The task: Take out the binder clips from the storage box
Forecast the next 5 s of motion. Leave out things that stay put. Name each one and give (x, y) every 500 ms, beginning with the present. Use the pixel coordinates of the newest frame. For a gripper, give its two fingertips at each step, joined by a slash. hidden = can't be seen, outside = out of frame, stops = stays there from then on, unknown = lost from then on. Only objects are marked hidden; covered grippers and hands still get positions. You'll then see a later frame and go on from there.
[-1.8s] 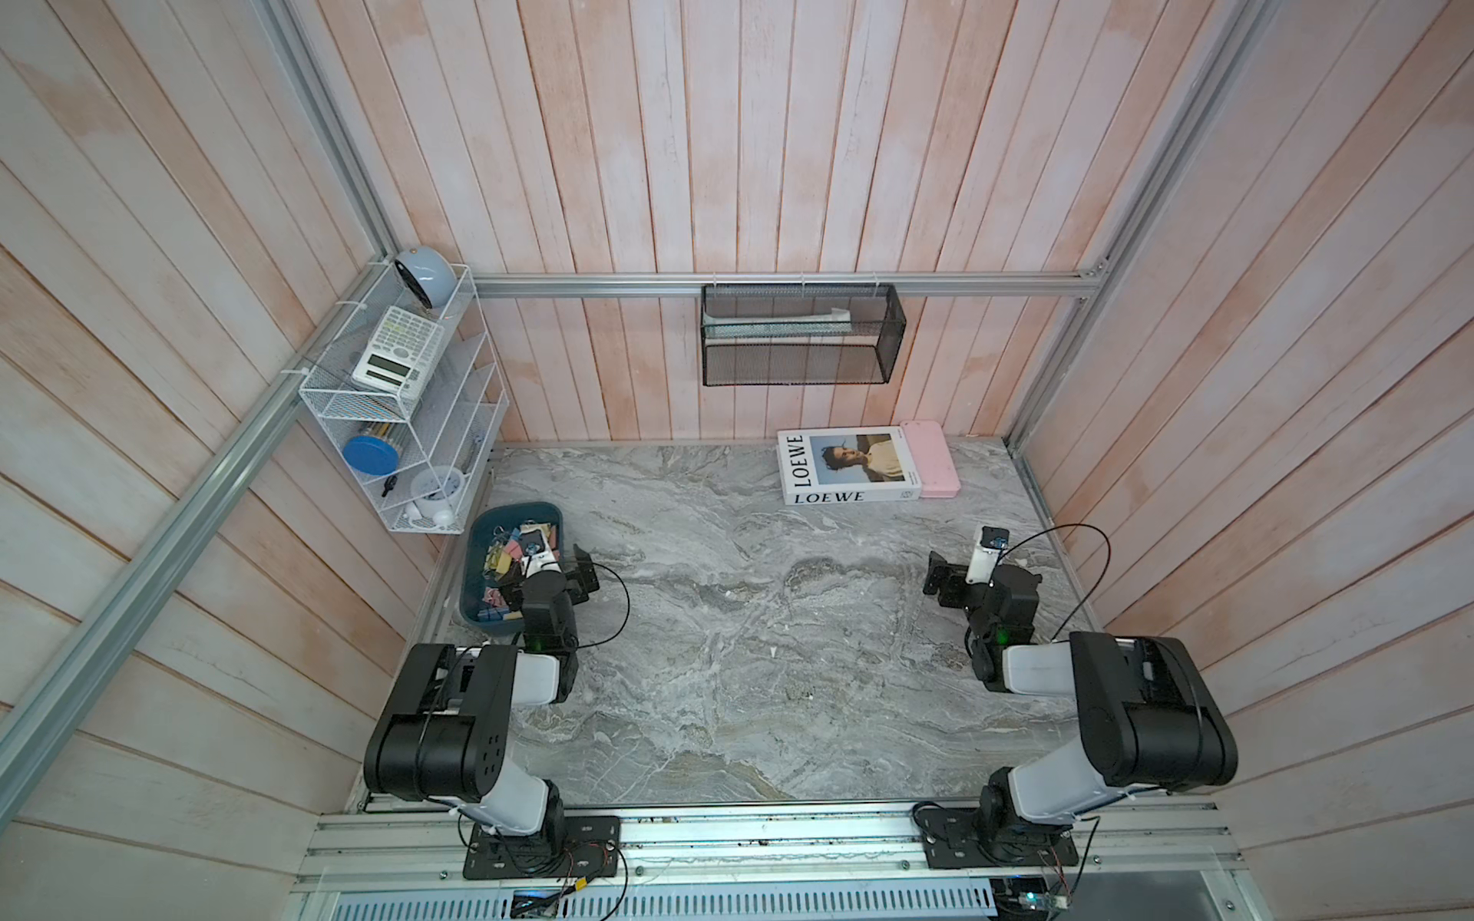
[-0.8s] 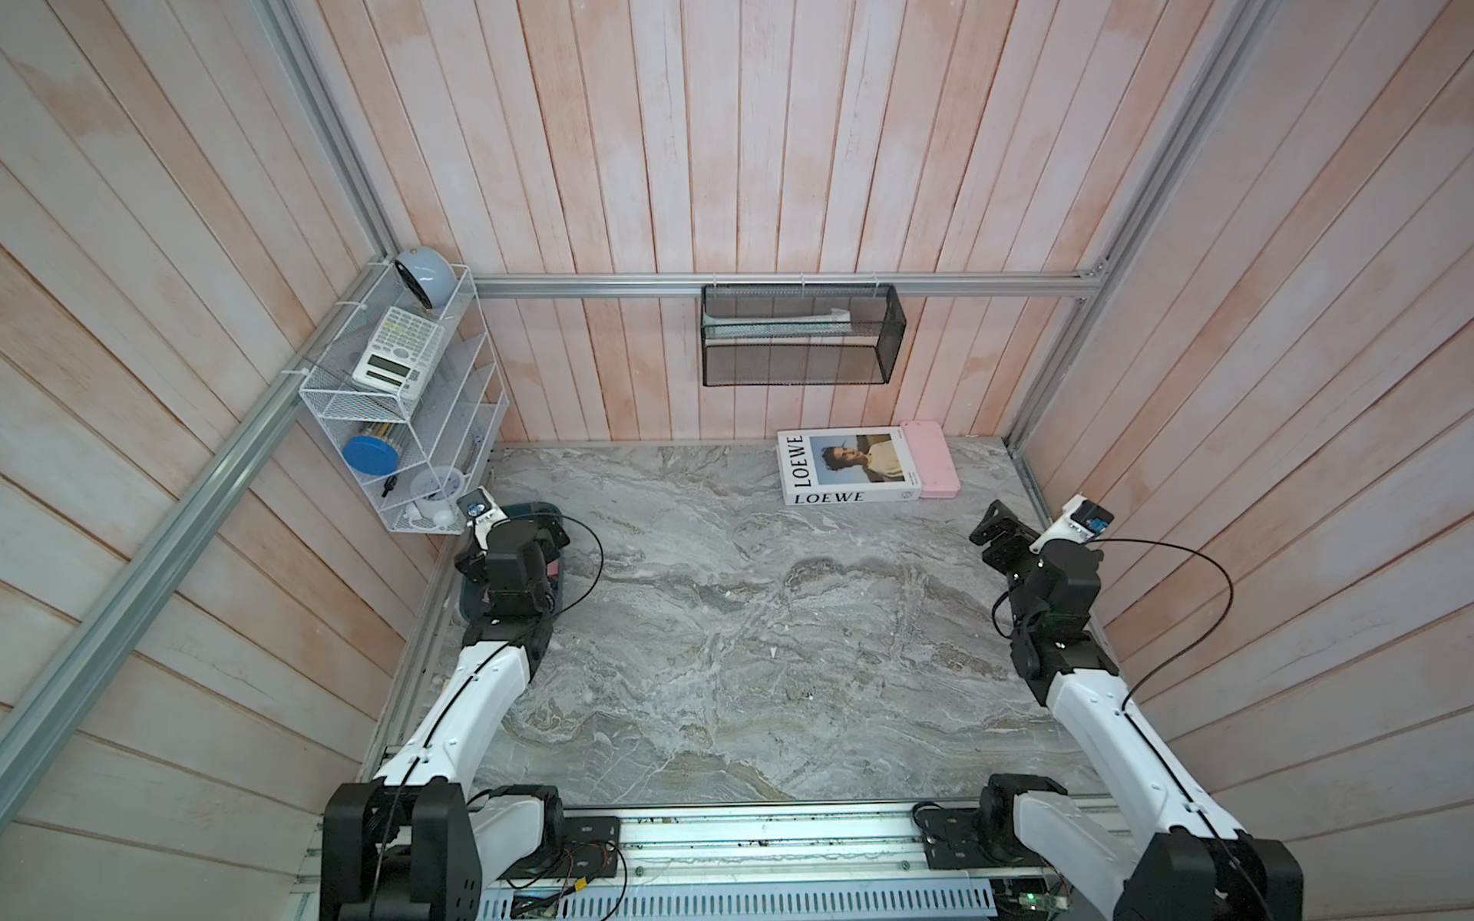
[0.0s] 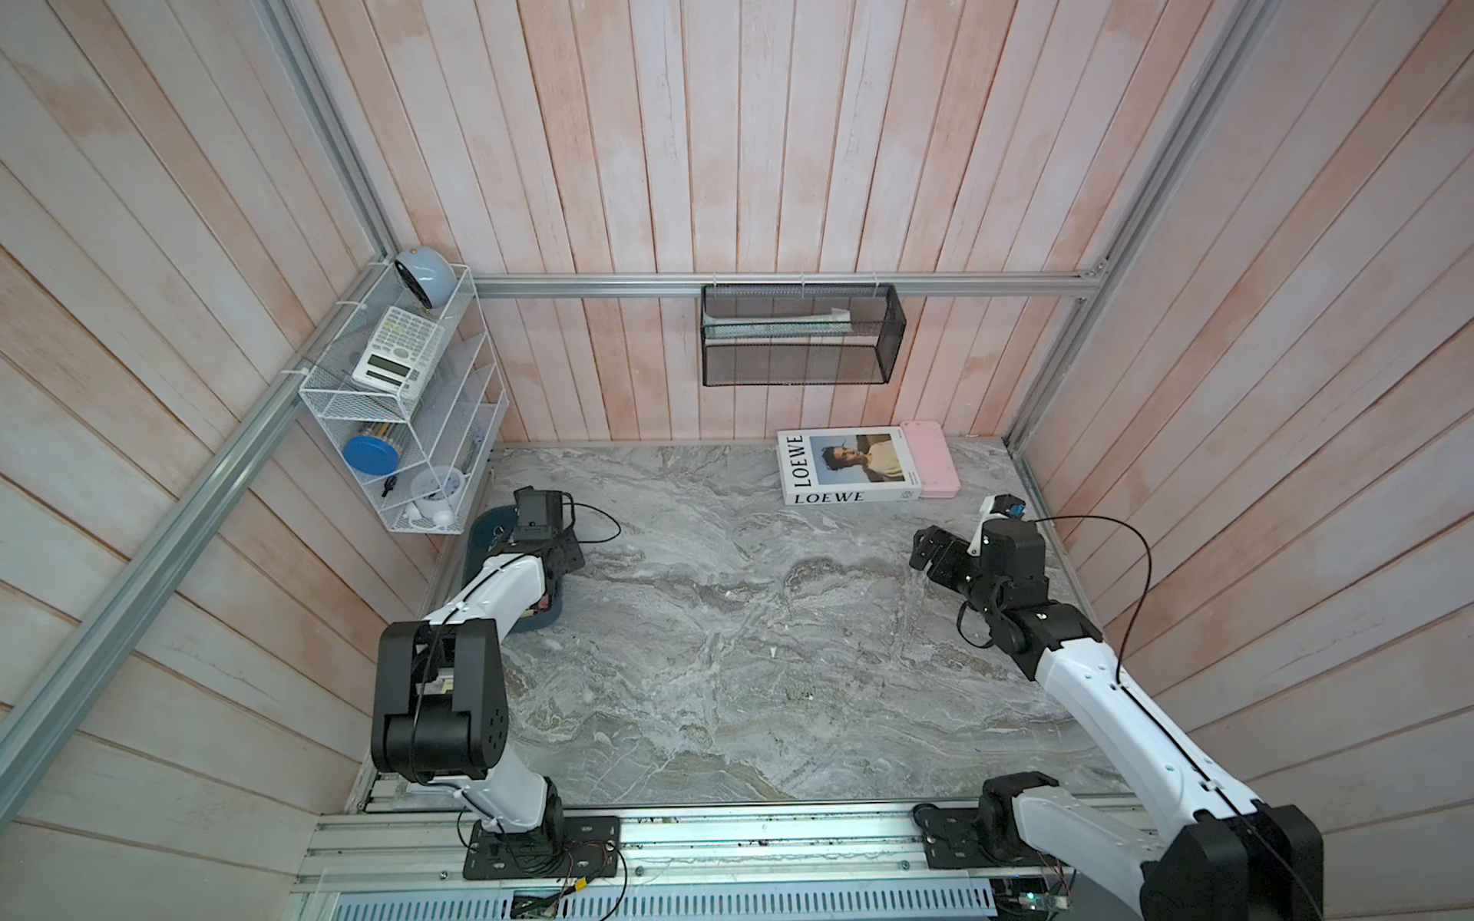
teal storage box: (511, 566) (533, 568) (604, 571) (699, 576) (762, 585) stops
robot's left gripper: (544, 559)/(563, 552) (569, 560)/(574, 559) (650, 559)/(655, 558) (765, 573)/(770, 572) (802, 583)/(819, 580) (741, 540)/(771, 532) (752, 569)/(768, 567) (771, 583)/(773, 583) (769, 562)/(771, 562) (730, 549)/(732, 548) (733, 561)/(734, 560)
robot's right gripper: (918, 534)/(968, 558) (904, 540)/(957, 561) (912, 546)/(966, 567) (919, 557)/(974, 578) (914, 566)/(969, 587) (865, 564)/(920, 575) (847, 568)/(902, 577) (846, 569)/(901, 578) (839, 558)/(894, 567) (809, 553)/(863, 557) (796, 557)/(833, 558)

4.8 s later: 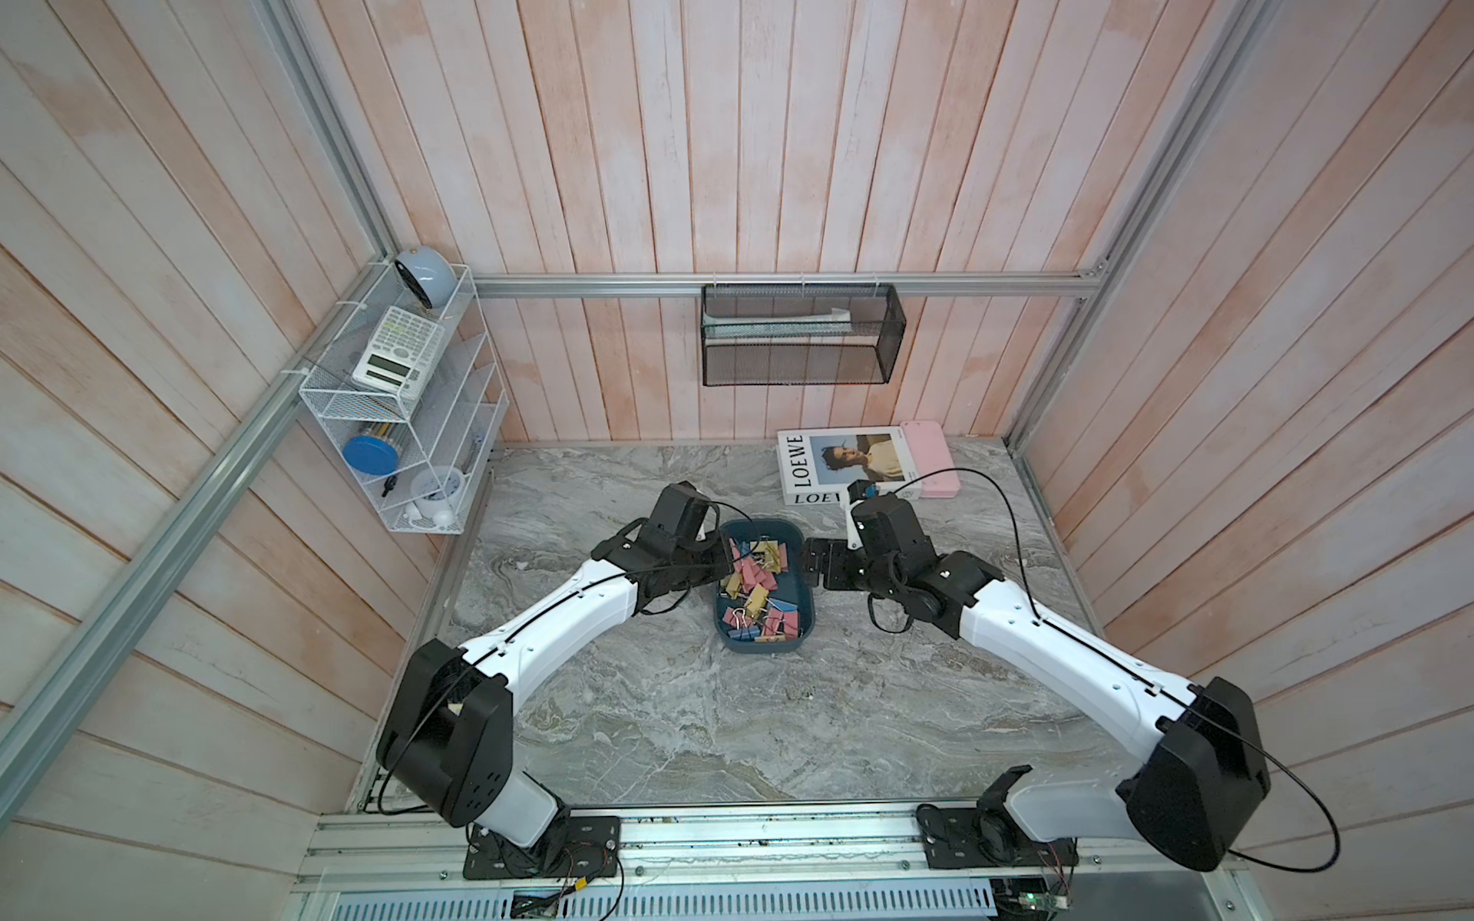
pink binder clip: (751, 571) (751, 571) (751, 571) (751, 571) (751, 571) (751, 571) (749, 571) (736, 569) (699, 559) (670, 558) (642, 556)
robot's left gripper: (728, 559)/(729, 558) (742, 566)/(744, 565) (744, 564)/(745, 564) (741, 565)/(743, 565) (745, 560)/(747, 560) (745, 570)/(746, 570) (745, 571)/(746, 571) (730, 578)/(731, 578) (683, 558)/(684, 558) (635, 568)/(636, 567) (616, 558)/(618, 555)
robot's right gripper: (797, 555)/(850, 556) (783, 569)/(805, 570) (773, 565)/(792, 566) (776, 564)/(778, 564) (785, 556)/(787, 556) (789, 562)/(790, 562) (787, 567)/(788, 567) (775, 560)/(776, 560) (792, 558)/(794, 558) (773, 572)/(789, 567) (789, 556)/(843, 543)

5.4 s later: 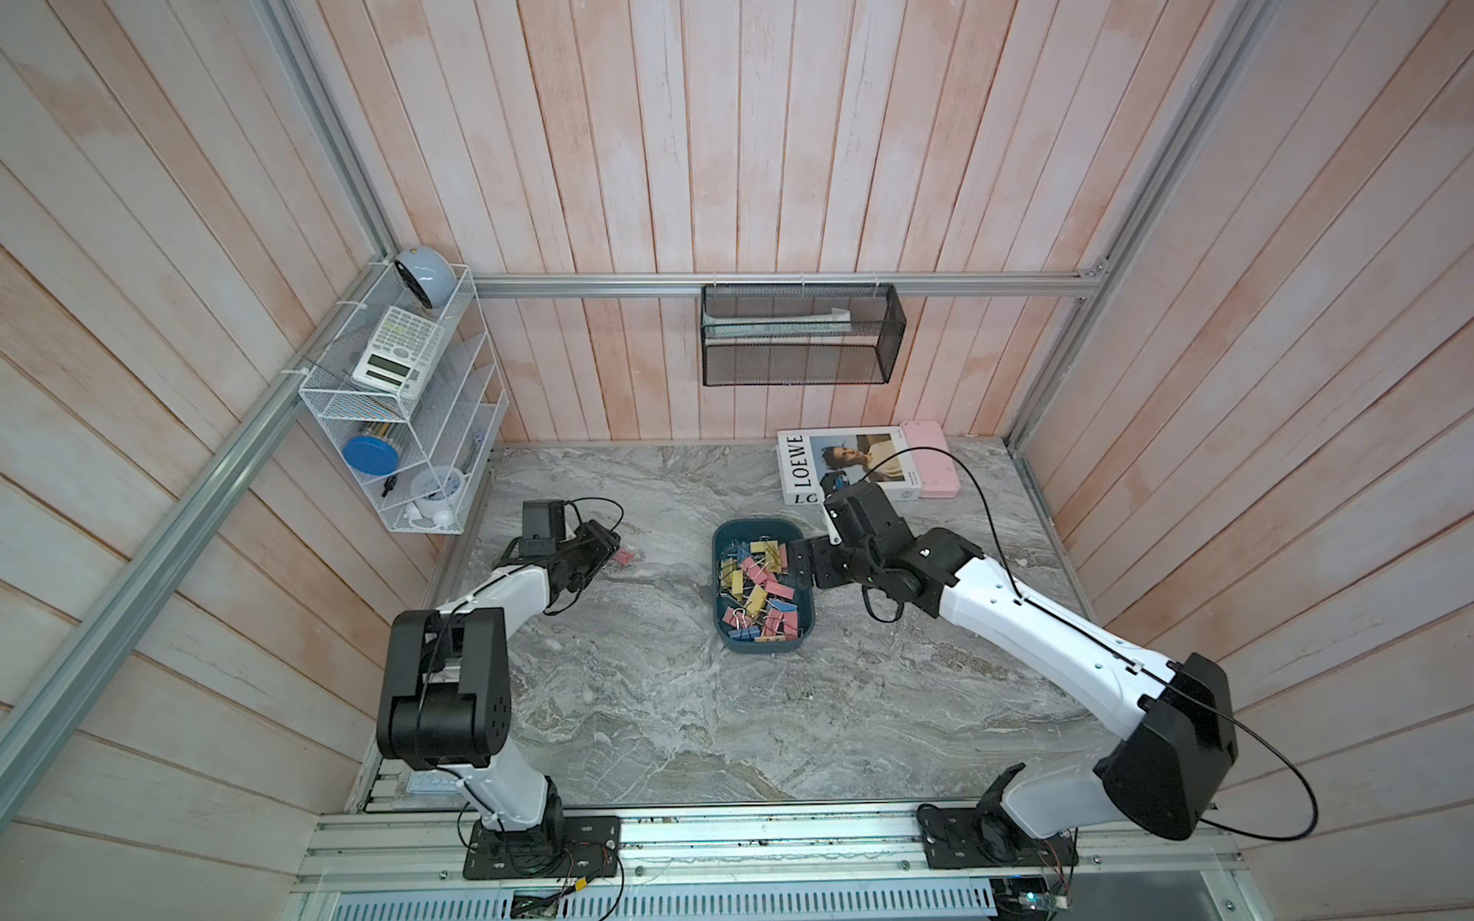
yellow binder clip: (735, 583) hidden hidden hidden hidden (631, 566) (627, 583) stops
robot's left gripper: (600, 559)/(619, 537) (688, 558)/(710, 550) (740, 573)/(758, 573) (745, 576)/(747, 576) (721, 543)/(723, 543) (631, 558)/(632, 558) (615, 576)/(616, 575) (606, 601)/(627, 578) (586, 579)/(622, 544) (558, 576)/(595, 539) (560, 576)/(596, 539)
robot's right gripper: (793, 557)/(850, 545) (807, 568)/(865, 558) (822, 571)/(882, 564) (823, 569)/(883, 563) (805, 566)/(863, 559) (791, 560)/(847, 552) (781, 570)/(814, 561) (777, 585)/(796, 575) stops

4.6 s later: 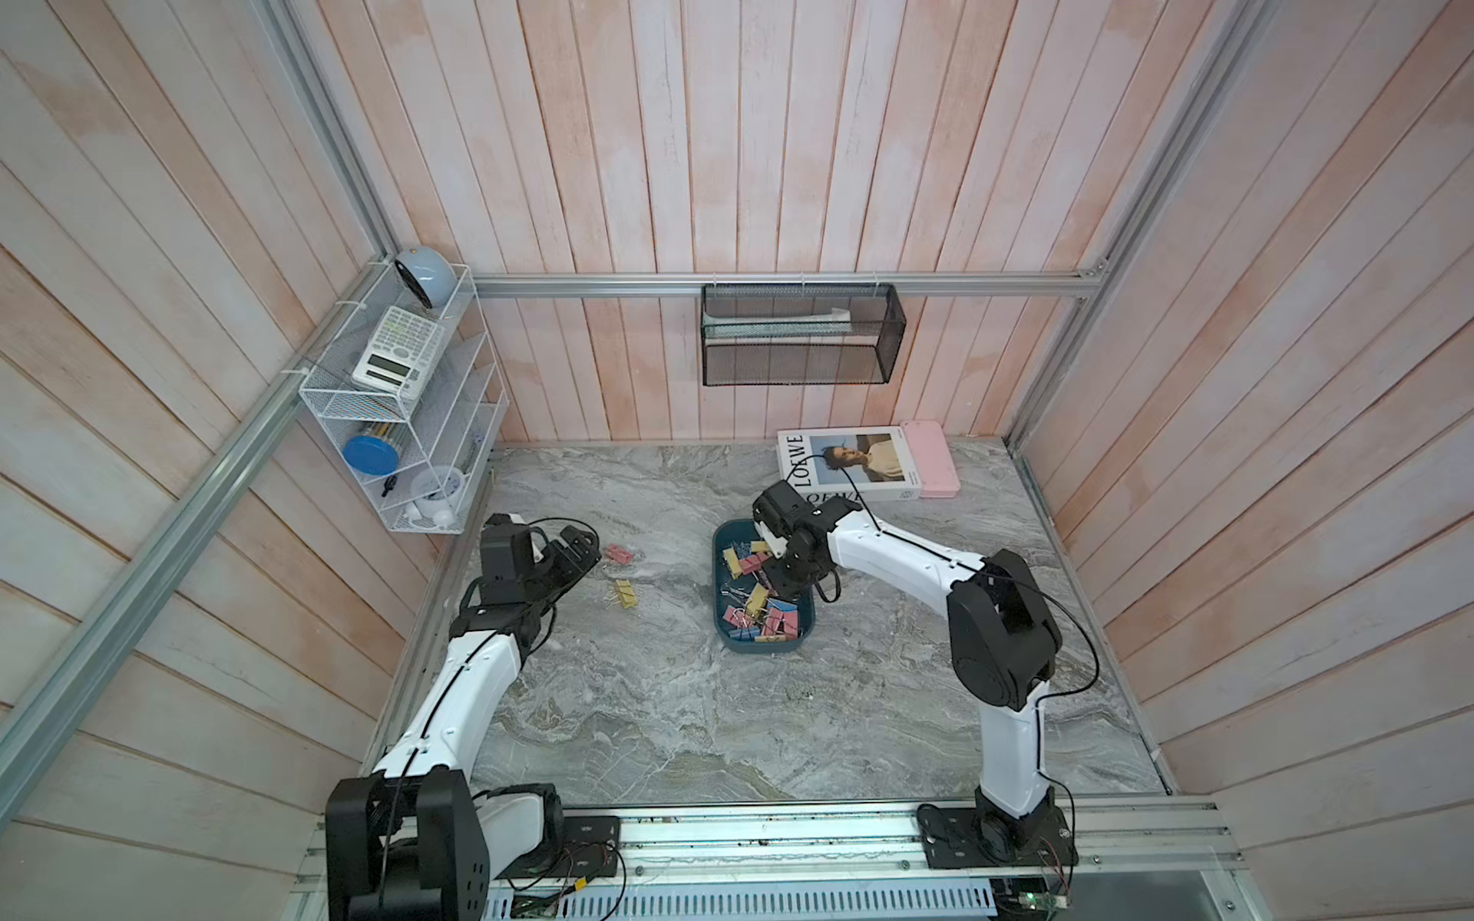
pink binder clip: hidden hidden hidden hidden (797, 579) (850, 594) (845, 608) stops
pink binder clip: (751, 566) (751, 566) (751, 566) (747, 568) (746, 569) (746, 569) (746, 569) hidden hidden hidden (679, 555)
robot's left gripper: (557, 575)/(594, 538) (561, 576)/(597, 539) (562, 576)/(597, 539) (562, 577)/(598, 540) (566, 579)/(602, 541) (617, 553)/(657, 522) (693, 554)/(739, 529) (740, 577)/(759, 564) (746, 585)/(756, 578) (749, 573)/(750, 572) (719, 553)/(720, 552)
robot's right gripper: (781, 586)/(796, 577) (775, 571)/(795, 561) (770, 575)/(788, 572) (778, 580)/(780, 580) (793, 559)/(795, 559) (853, 584)/(855, 585) (851, 601)/(861, 605) (862, 576)/(903, 589) (880, 578)/(925, 592) (875, 576)/(926, 593) (804, 550)/(855, 554)

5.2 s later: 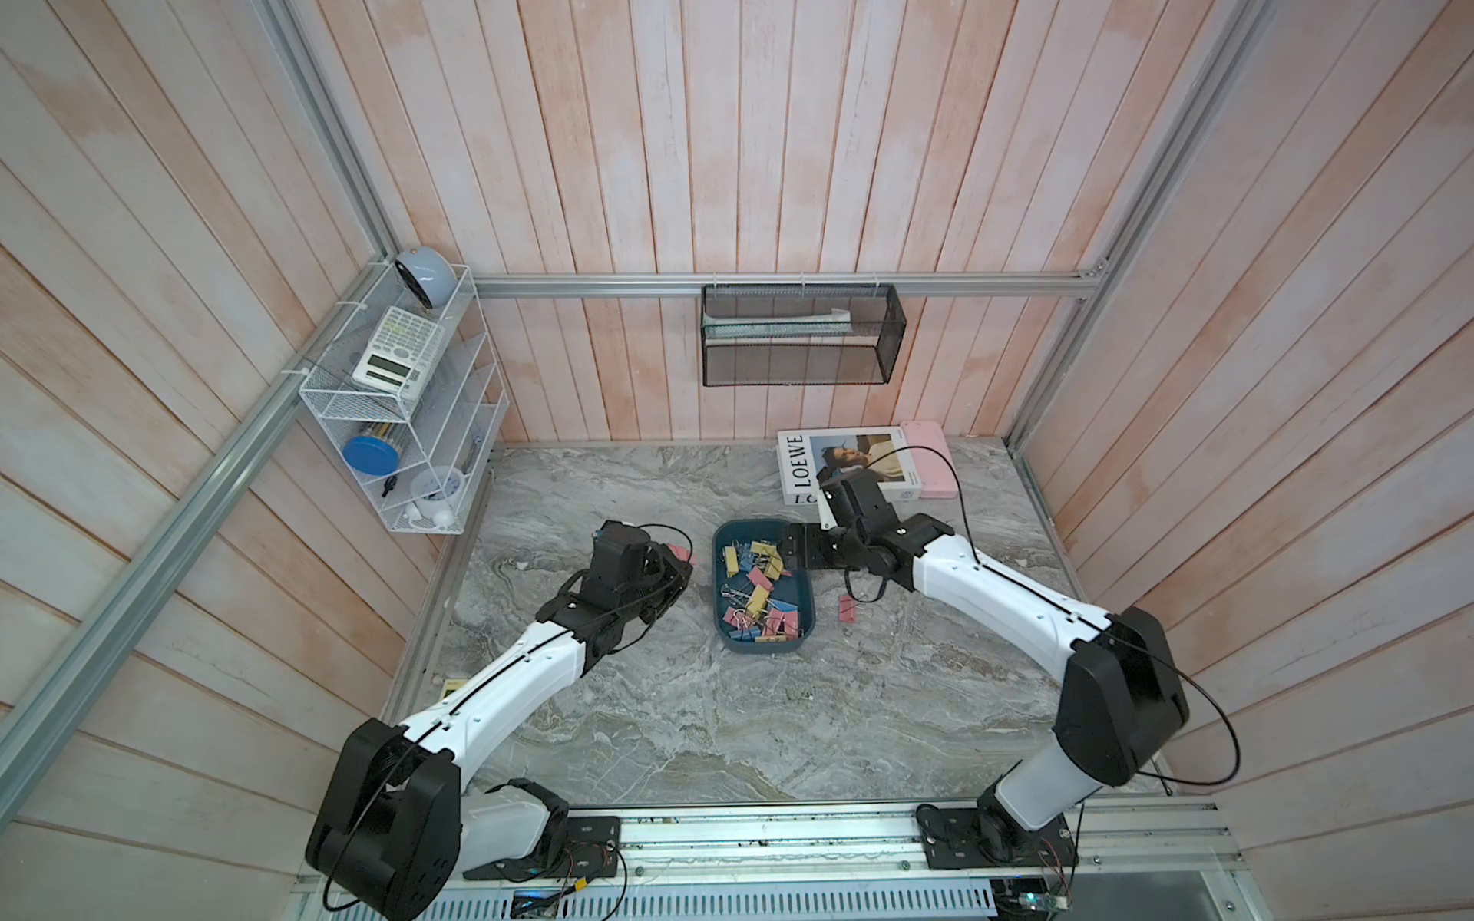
pink binder clip: (679, 555) (651, 607) (632, 638) stops
yellow binder clip: (774, 564) (774, 566) (774, 566) (774, 566) (774, 566) hidden hidden hidden hidden (852, 585) (852, 585)
robot's left gripper: (688, 570)/(689, 569) (643, 635)/(643, 633) (633, 662)/(649, 630) (614, 638)/(642, 594) (614, 641)/(642, 596) (617, 629)/(645, 586) (615, 607)/(647, 564) (600, 615)/(634, 572) (640, 592)/(674, 559) (728, 553)/(748, 545) (719, 558)/(734, 555)
robot's right gripper: (778, 546)/(829, 545) (758, 547)/(798, 541) (756, 548)/(783, 541) (757, 557)/(777, 549) (782, 561)/(784, 560) (804, 538)/(806, 537) (869, 550)/(871, 549) (856, 573)/(858, 572) (839, 560)/(879, 551) (852, 562)/(912, 556) (864, 571)/(926, 570)

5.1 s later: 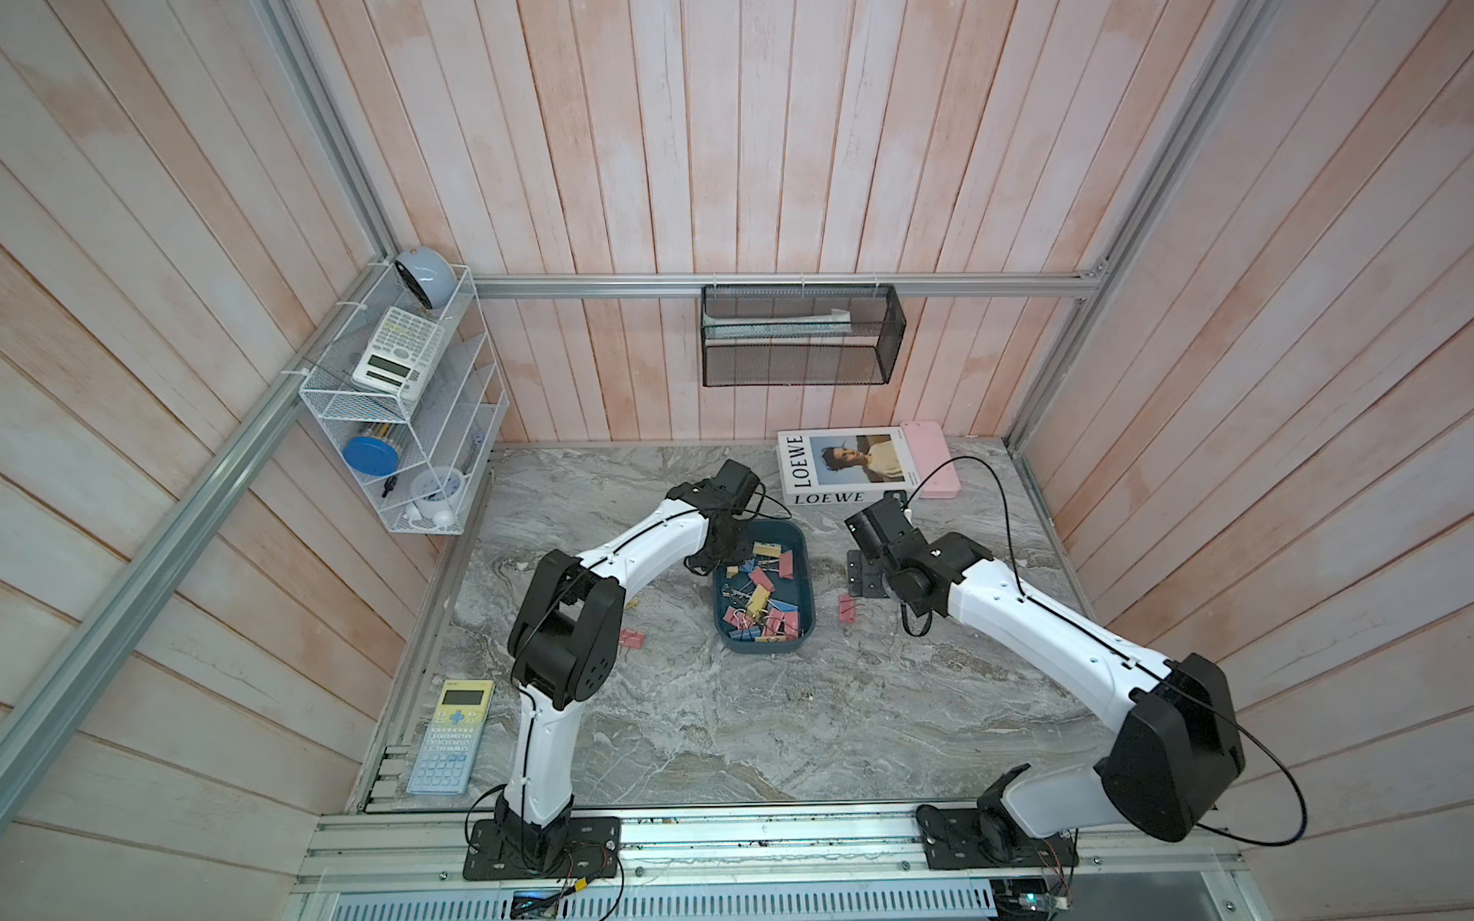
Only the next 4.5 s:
yellow binder clip: (730, 560) (730, 562) (729, 564) (679, 575) (623, 613) (602, 674) (613, 698) stops
robot's left gripper: (719, 558)/(734, 556) (719, 557)/(733, 555) (722, 553)/(724, 552) (699, 549)/(701, 549) (597, 603)/(599, 602) (590, 668)/(592, 667) (598, 695)/(619, 689) (575, 651)/(634, 624) (551, 654)/(609, 619) (541, 658)/(599, 621)
robot's right gripper: (864, 569)/(926, 568) (864, 569)/(926, 568) (864, 569)/(925, 568) (845, 560)/(905, 558) (817, 555)/(875, 551) (809, 552)/(867, 548) (795, 557)/(851, 550) (747, 556)/(779, 548) (720, 542)/(741, 536) (736, 542)/(738, 542)

